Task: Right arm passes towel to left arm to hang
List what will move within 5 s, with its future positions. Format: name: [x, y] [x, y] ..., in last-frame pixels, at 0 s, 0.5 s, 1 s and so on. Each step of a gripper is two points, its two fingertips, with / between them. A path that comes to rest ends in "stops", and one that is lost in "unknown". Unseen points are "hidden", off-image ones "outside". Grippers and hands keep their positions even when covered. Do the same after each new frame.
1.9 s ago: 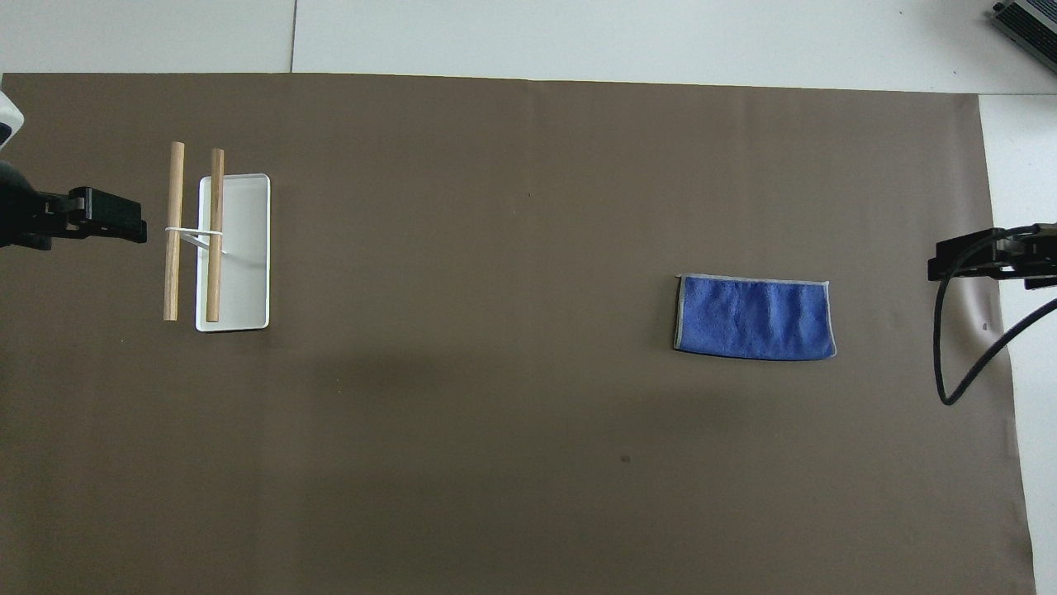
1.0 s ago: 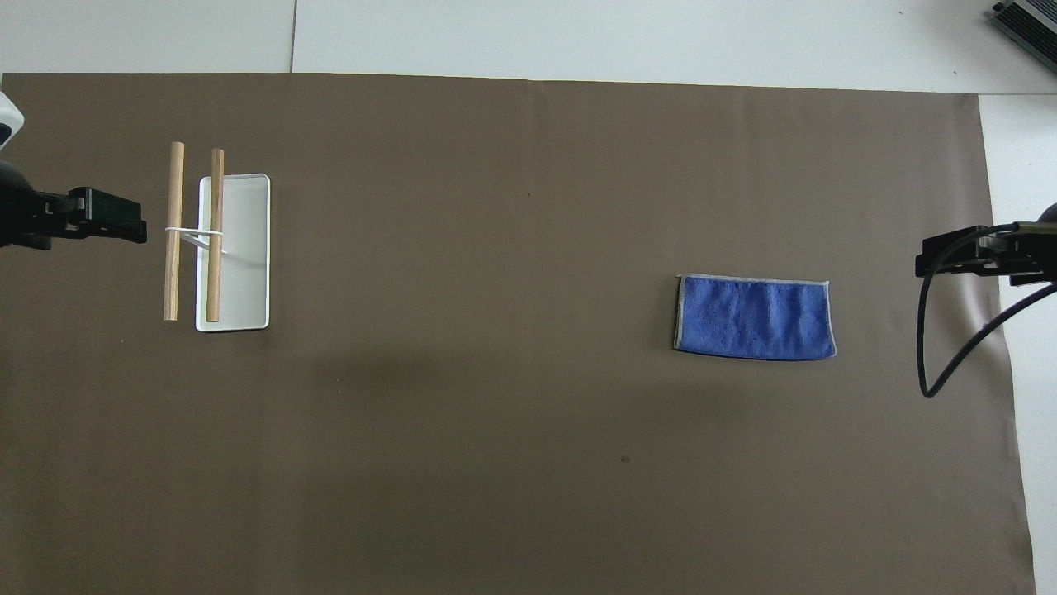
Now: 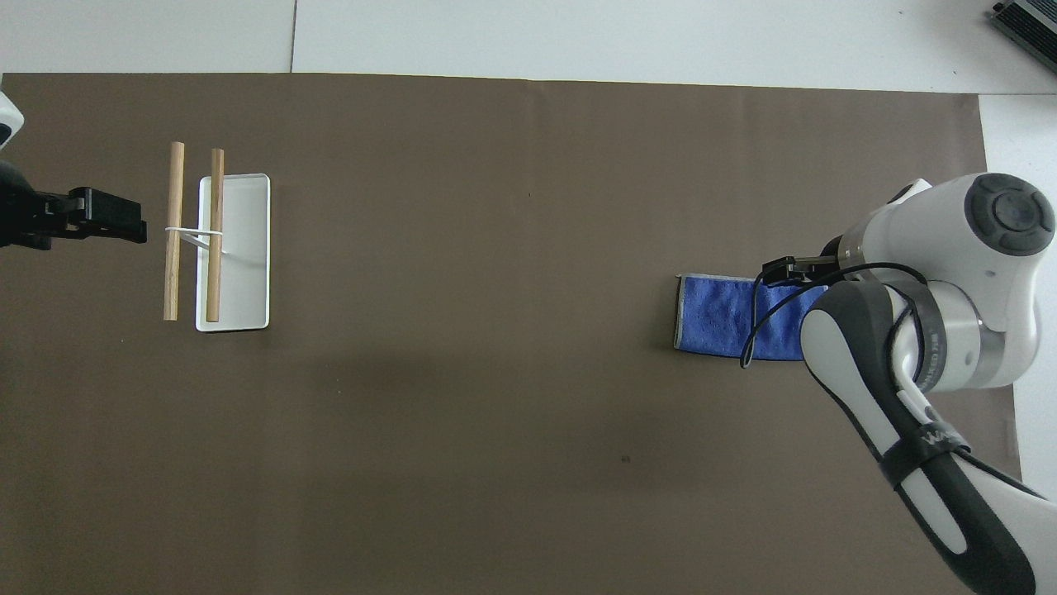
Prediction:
blue towel: [755, 317] [755, 317] [755, 317] [755, 317] [751, 305] [733, 263] [682, 224] [542, 206] [450, 202] [426, 197] [422, 198]
robot's left gripper: [132, 227]/[41, 232] [132, 227]/[41, 232] [132, 227]/[41, 232] [132, 227]/[41, 232] [132, 227]/[41, 232] [132, 227]/[41, 232] [132, 227]/[41, 232] [128, 226]/[37, 232] [121, 227]/[30, 235] [144, 241]/[57, 267] [173, 200]/[110, 256]
robot's right gripper: [832, 281]/[769, 280] [798, 302]/[741, 302] [792, 309]/[737, 312] [783, 315]/[740, 317] [757, 304]/[755, 304] [749, 253]/[747, 253] [701, 207]/[699, 206] [569, 185]/[568, 183] [472, 186]/[471, 183] [457, 176]/[457, 172] [455, 177]/[455, 173]

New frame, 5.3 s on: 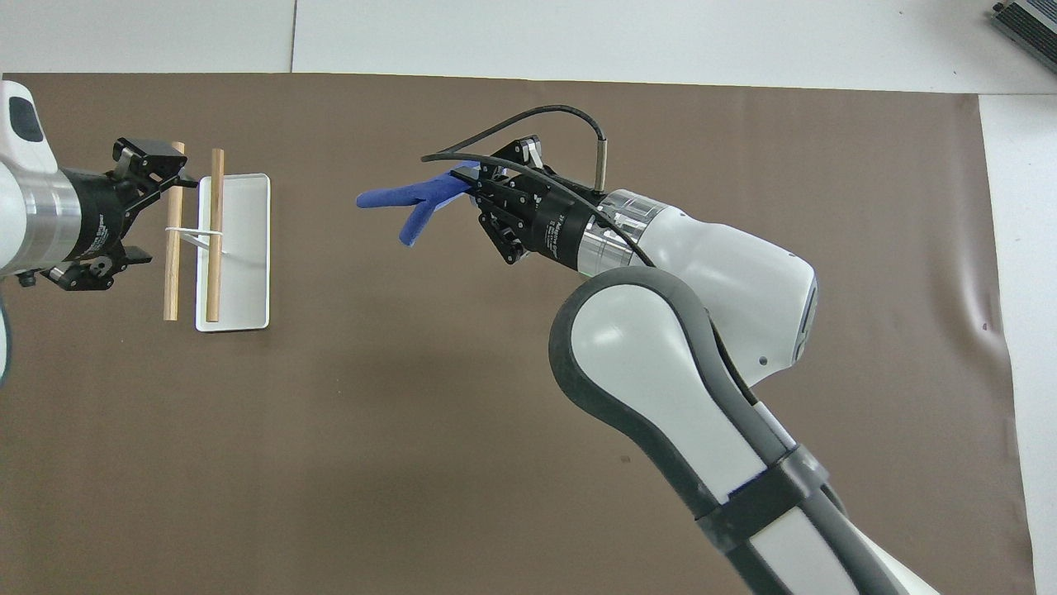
blue towel: [421, 198] [414, 201] [396, 202] [386, 196] [378, 198] [378, 195] [378, 193] [366, 205] [316, 211] [239, 220] [208, 222]
robot's left gripper: [182, 180]/[136, 247] [216, 152]/[206, 231] [269, 150]/[269, 227] [289, 134]/[299, 212] [322, 135]/[335, 208] [333, 148]/[340, 188] [333, 159]/[333, 164] [330, 160]/[330, 162] [281, 150]/[281, 152] [206, 169]/[206, 171] [139, 174]/[139, 176]
robot's right gripper: [455, 177]/[455, 174] [452, 174]/[452, 171] [425, 181]/[425, 178] [421, 173]/[421, 170] [411, 179]/[411, 176] [408, 181]/[408, 178] [409, 181]/[409, 177] [419, 208]/[420, 148] [508, 206]/[483, 153] [632, 177]/[593, 146] [722, 169]/[668, 162]

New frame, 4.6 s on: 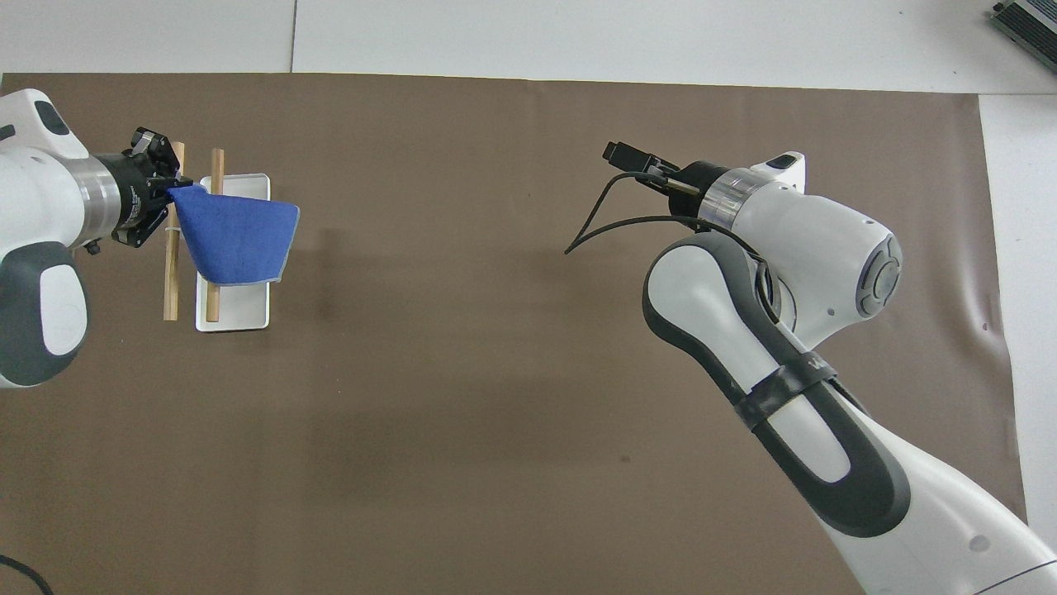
blue towel: [236, 233] [196, 217] [176, 210] [178, 208] [178, 206] [179, 204] [188, 200] [203, 200] [215, 201] [239, 215] [253, 224]
robot's left gripper: [188, 176]/[187, 178] [120, 171]/[119, 173] [88, 166]/[87, 167] [86, 160]/[85, 161] [96, 153]/[95, 154] [83, 152]/[82, 153] [102, 137]/[102, 138] [145, 144]/[144, 145] [161, 152]/[161, 153] [179, 163]/[178, 165] [204, 176]/[203, 178]
robot's right gripper: [651, 173]/[606, 150] [747, 174]/[691, 172] [874, 186]/[804, 181] [1007, 240]/[928, 222] [1046, 283]/[959, 259] [1050, 290]/[964, 267] [1041, 294]/[955, 272] [1025, 290]/[936, 272] [999, 288]/[910, 272] stops

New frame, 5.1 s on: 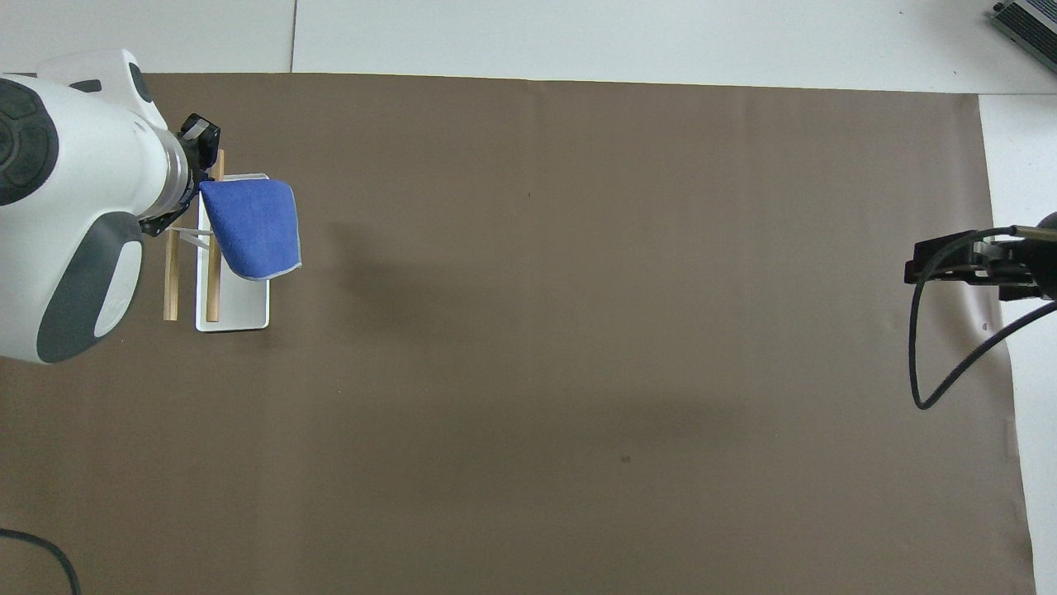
blue towel: [254, 225] [213, 215] [200, 212] [192, 205] [187, 200] [188, 200] [194, 207] [198, 209] [206, 211] stops
robot's left gripper: [200, 176]/[199, 177] [164, 169]/[163, 170] [134, 164]/[133, 165] [107, 153]/[106, 154] [88, 146]/[86, 148] [99, 148]/[98, 149] [123, 151]/[122, 153] [122, 143]/[110, 155] [104, 121]/[67, 158] [96, 150]/[48, 178] [135, 185]/[79, 207]
robot's right gripper: [1001, 288]/[912, 272] [1001, 288]/[912, 273] [1002, 289]/[912, 273] [1000, 289]/[911, 273] [1000, 290]/[911, 274] [1000, 290]/[911, 274] [1000, 290]/[911, 275] [1008, 287]/[919, 270] [1016, 280]/[924, 266] [1031, 289]/[935, 275] [1014, 285]/[920, 272]

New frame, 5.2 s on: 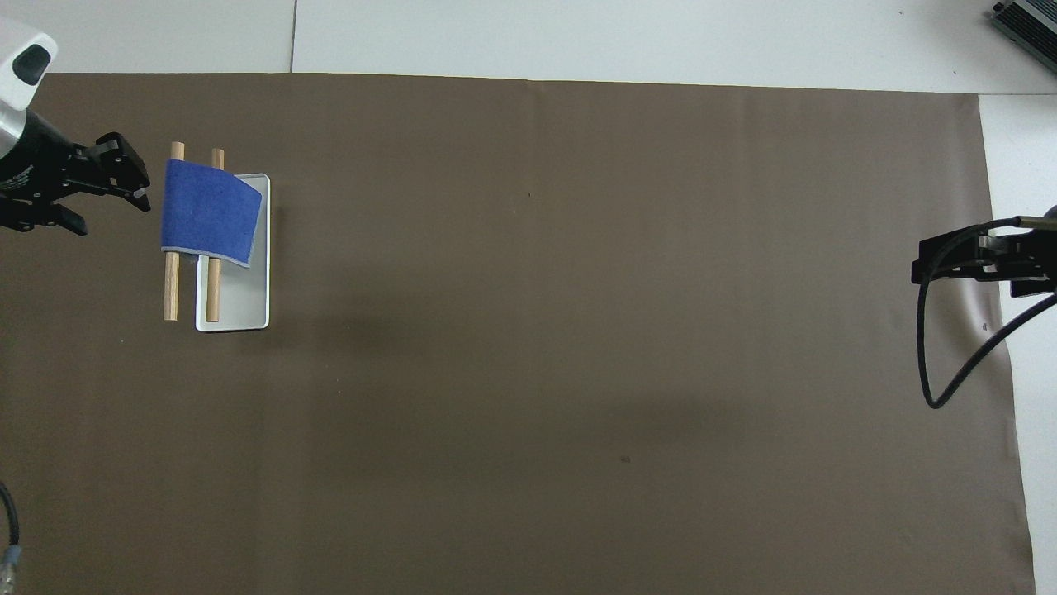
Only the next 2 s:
robot's left gripper: [138, 195]/[79, 217] [92, 231]/[12, 248] [91, 214]/outside [95, 217]/outside [91, 223]/outside

